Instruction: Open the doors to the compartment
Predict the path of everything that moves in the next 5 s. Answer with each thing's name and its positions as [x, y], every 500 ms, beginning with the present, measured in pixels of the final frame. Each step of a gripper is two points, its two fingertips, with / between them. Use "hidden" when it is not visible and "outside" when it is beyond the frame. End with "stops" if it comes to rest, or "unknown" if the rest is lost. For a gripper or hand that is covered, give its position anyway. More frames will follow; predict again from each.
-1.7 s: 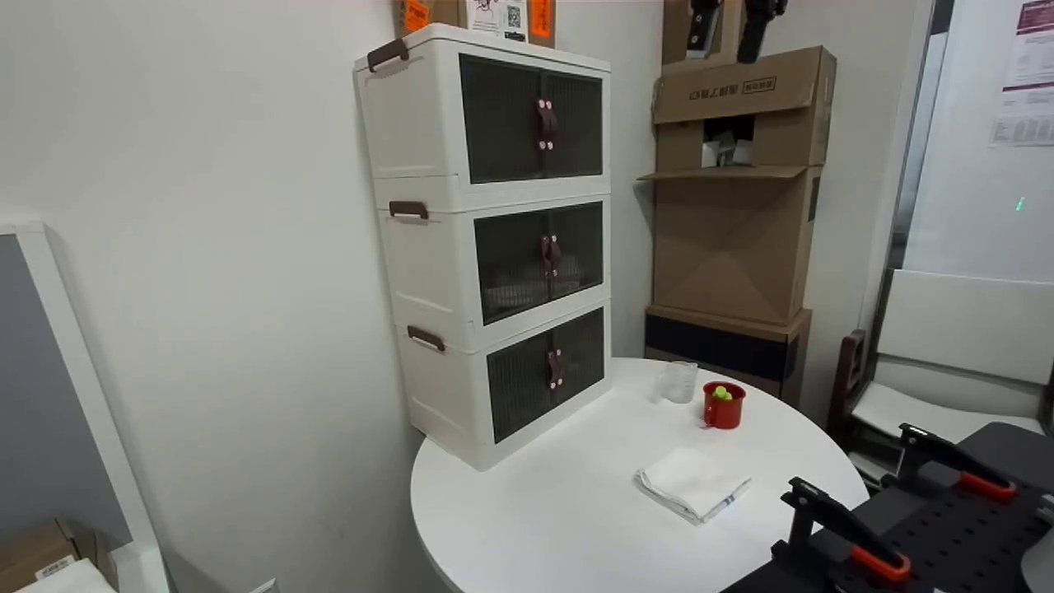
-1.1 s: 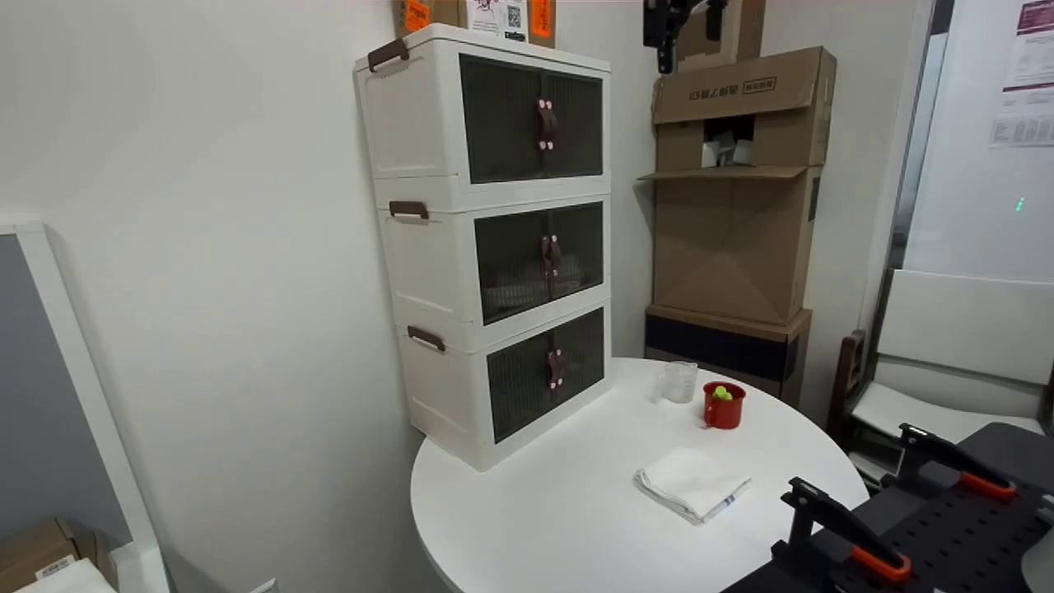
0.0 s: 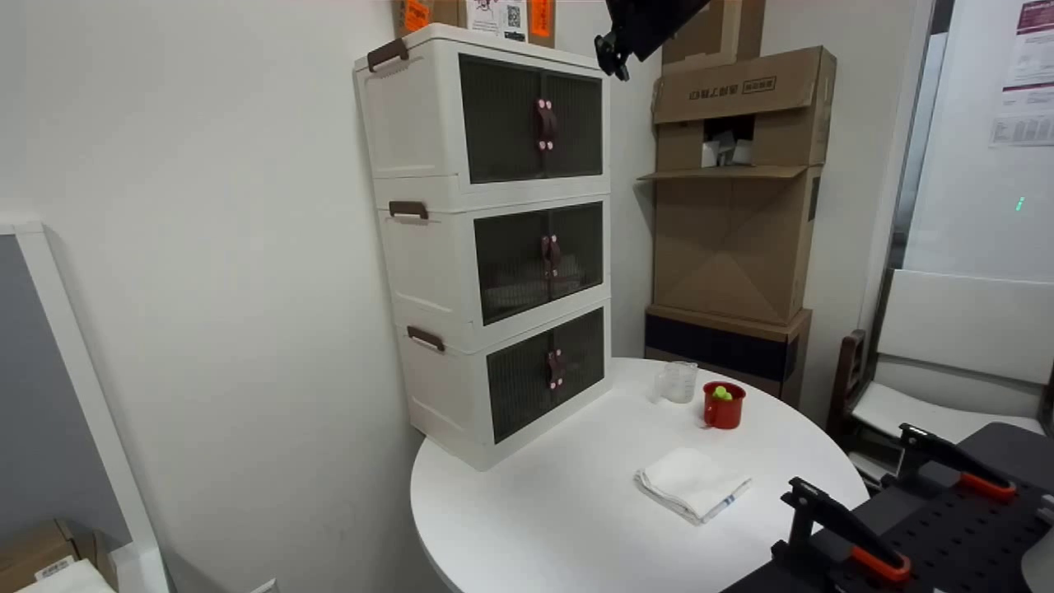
gripper: [666, 35]/[623, 74] [687, 46]/[638, 84] [656, 63]/[608, 90] [618, 76]/[573, 96] [591, 95]/[549, 115] [586, 96]/[544, 117] [591, 100]/[551, 121] [585, 100]/[545, 122] [574, 104]/[535, 128] [576, 107]/[542, 128] [569, 111]/[546, 124]

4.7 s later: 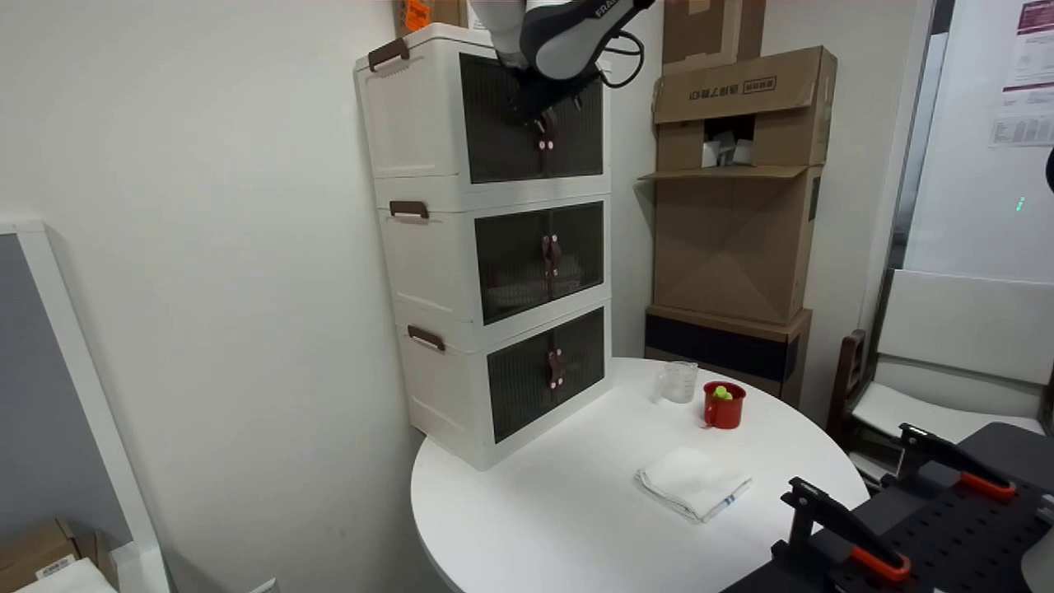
gripper: [576, 107]/[544, 126] [561, 115]/[547, 123] [548, 122]/[547, 123] [554, 121]/[553, 121] [565, 116]/[561, 118] [552, 95]/[521, 113] [541, 70]/[491, 92] [562, 30]/[522, 57] [584, 35]/[545, 59] [583, 38]/[544, 62] [571, 50]/[544, 76]

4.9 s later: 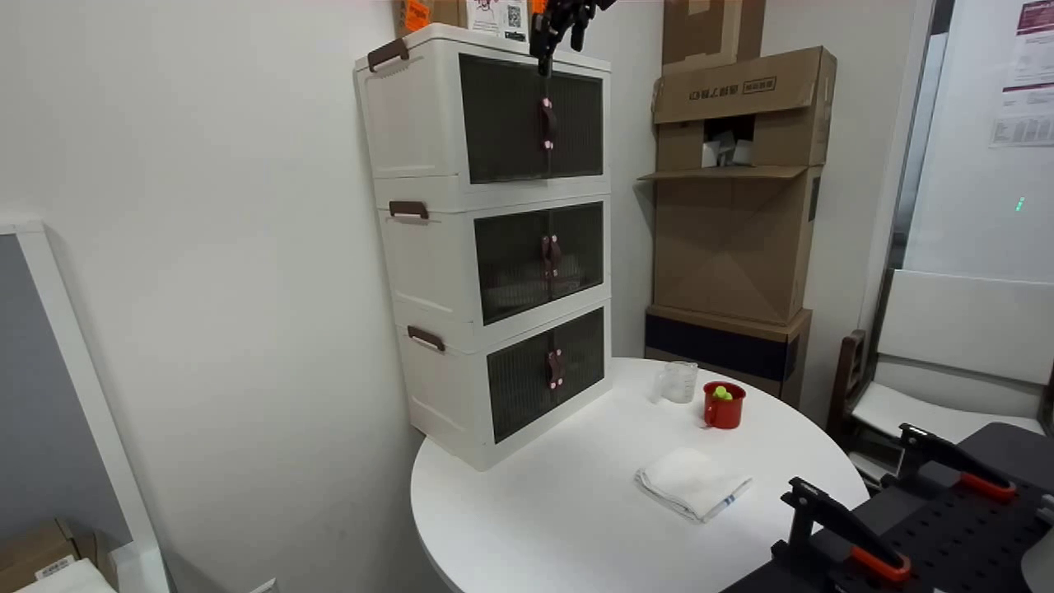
gripper: [574, 49]/[546, 75] [566, 46]/[550, 70] [576, 44]/[564, 65] [555, 59]/[545, 77] [550, 70]/[541, 87] [541, 77]/[534, 94] [519, 84]/[511, 99] [519, 67]/[498, 90] [536, 73]/[505, 100] [534, 64]/[497, 90] [517, 58]/[477, 81]

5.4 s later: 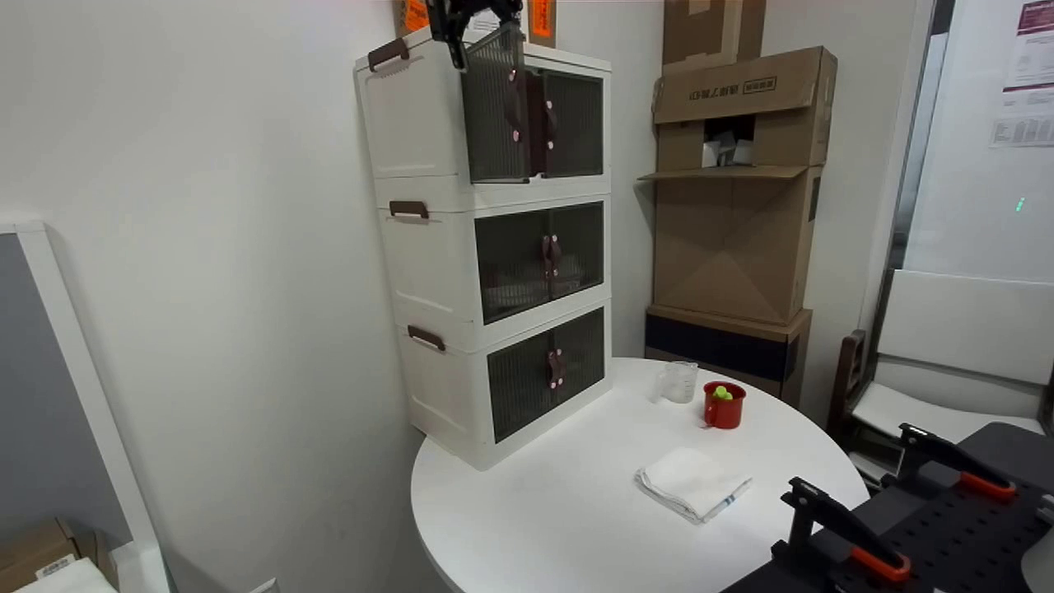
gripper: [510, 50]/[468, 71] outside outside [553, 32]/[528, 34] [591, 67]/[579, 71] [597, 87]/[591, 90] [582, 106]/[578, 106] [565, 102]/[566, 99] [577, 97]/[579, 92] [584, 114]/[585, 110] [573, 122]/[574, 120]

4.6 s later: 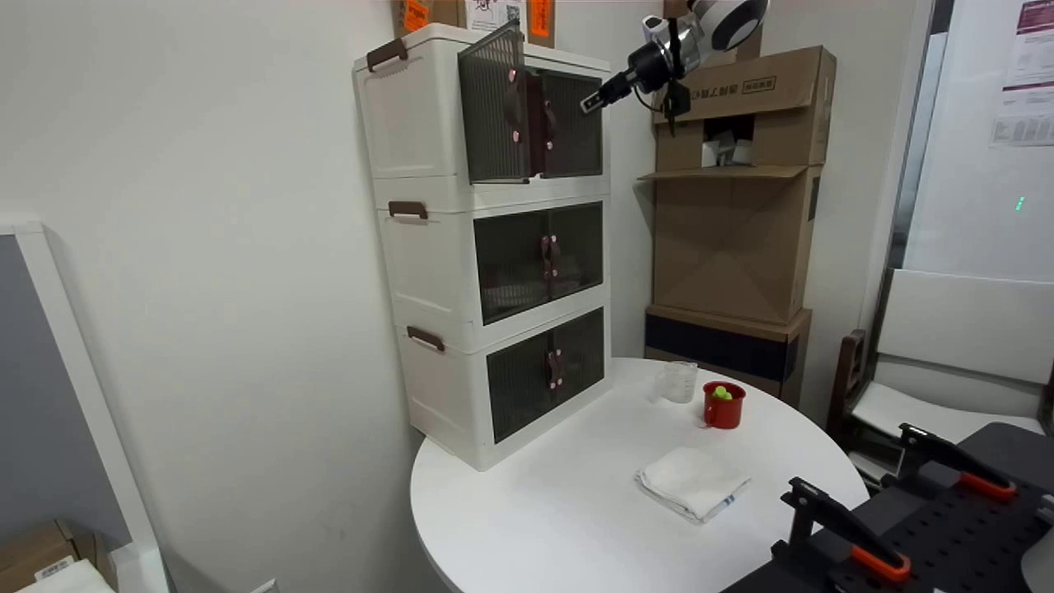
gripper: [582, 117]/[583, 113] [568, 124]/[570, 121] [544, 137]/[549, 133] [545, 137]/[547, 135] [547, 135]/[548, 135] [561, 134]/[561, 134] [574, 130]/[575, 127] [593, 97]/[590, 91] [597, 13]/[582, 4] [614, 8]/outside outside

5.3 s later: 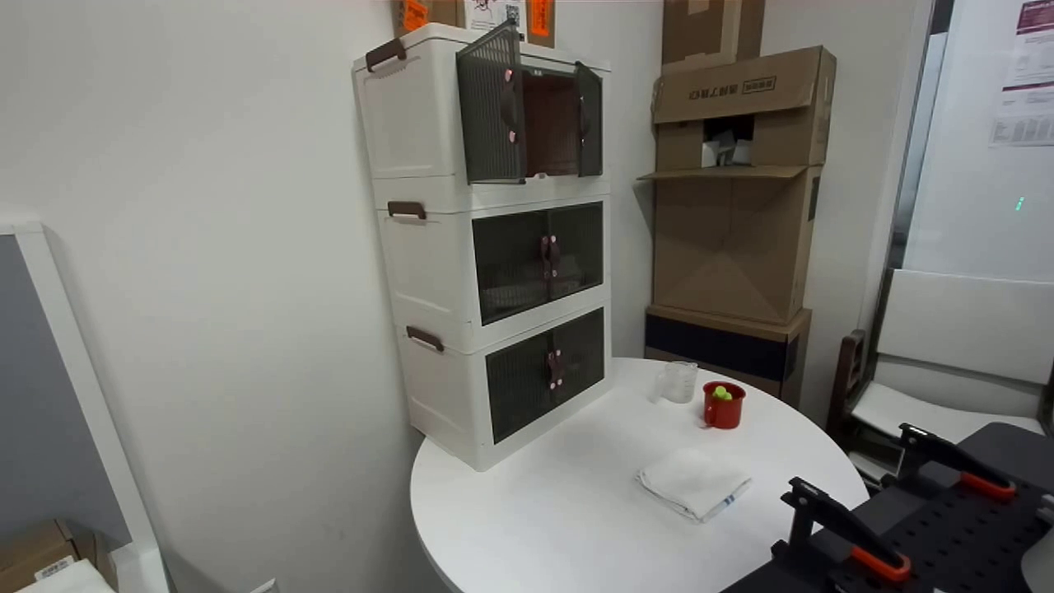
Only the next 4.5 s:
smoky ribbed cabinet door: [590, 122] [590, 122] [590, 122] [590, 122] [590, 122] [598, 121] [610, 121] [622, 120] stops
gripper: outside [609, 44]/[568, 27] [607, 66]/[566, 51] [608, 80]/[568, 67] [611, 87]/[570, 78] [637, 78]/[594, 70] [706, 94]/[661, 90] [766, 55]/[720, 61] [660, 41]/[620, 41] [582, 109]/[552, 111]

